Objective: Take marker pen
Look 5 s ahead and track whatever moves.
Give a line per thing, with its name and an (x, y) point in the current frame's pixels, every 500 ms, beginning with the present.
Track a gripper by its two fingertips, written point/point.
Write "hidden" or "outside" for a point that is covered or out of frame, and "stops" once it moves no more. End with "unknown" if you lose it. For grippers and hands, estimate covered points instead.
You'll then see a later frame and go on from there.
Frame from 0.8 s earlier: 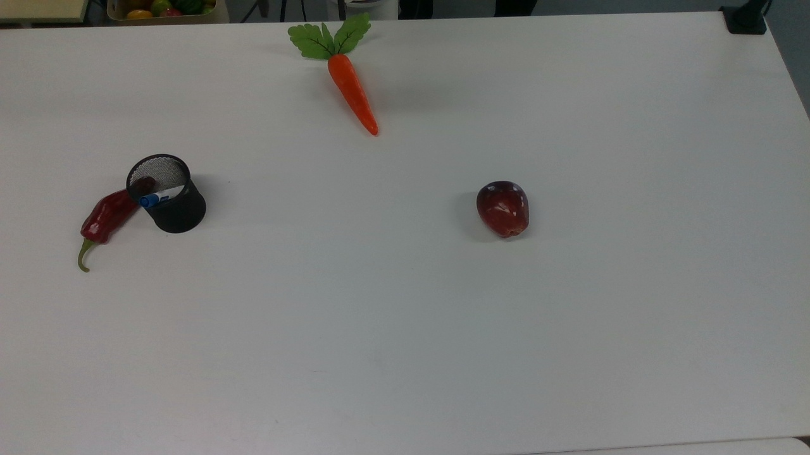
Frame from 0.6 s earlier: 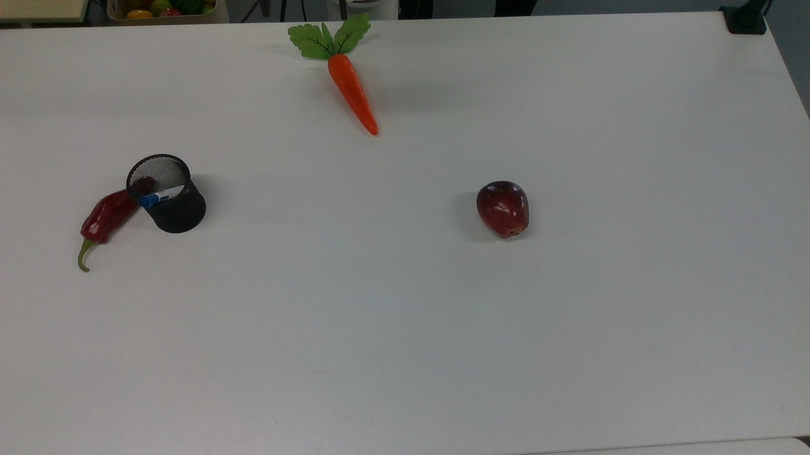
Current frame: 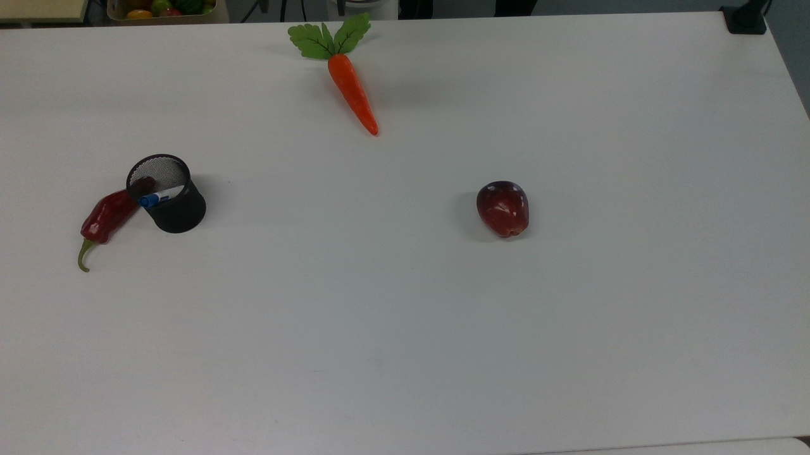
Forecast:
blue and white marker pen: (166, 195) (166, 195) (166, 195) (166, 195) (166, 195) (166, 195) (166, 195) (164, 195) (153, 192) (127, 170) (133, 155)
gripper: (268, 8)/(338, 10) (216, 5)/(284, 12) (151, 67)/(215, 77) (115, 115)/(180, 120) (111, 170)/(163, 177) (123, 197)/(156, 205) (136, 206)/(154, 210) (138, 207)/(150, 210) (132, 206)/(143, 209) (99, 175)/(112, 178) (95, 152)/(108, 155)

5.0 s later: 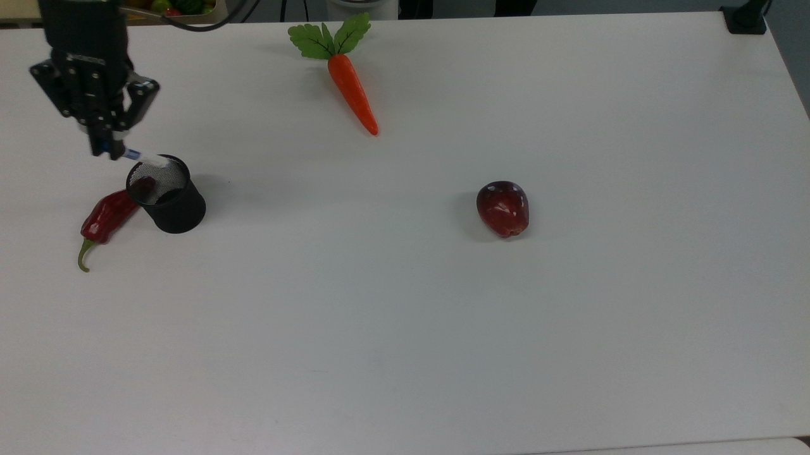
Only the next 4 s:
blue and white marker pen: (134, 154) (258, 153) (345, 146) (383, 149) (393, 159) (387, 170) stops
gripper: (102, 152)/(116, 156) (244, 168)/(257, 170) (339, 164)/(351, 164) (381, 173)/(392, 172) (393, 186)/(404, 186) (384, 191)/(413, 189) (364, 186)/(421, 185) (333, 126)/(396, 127) (283, 27)/(353, 32)

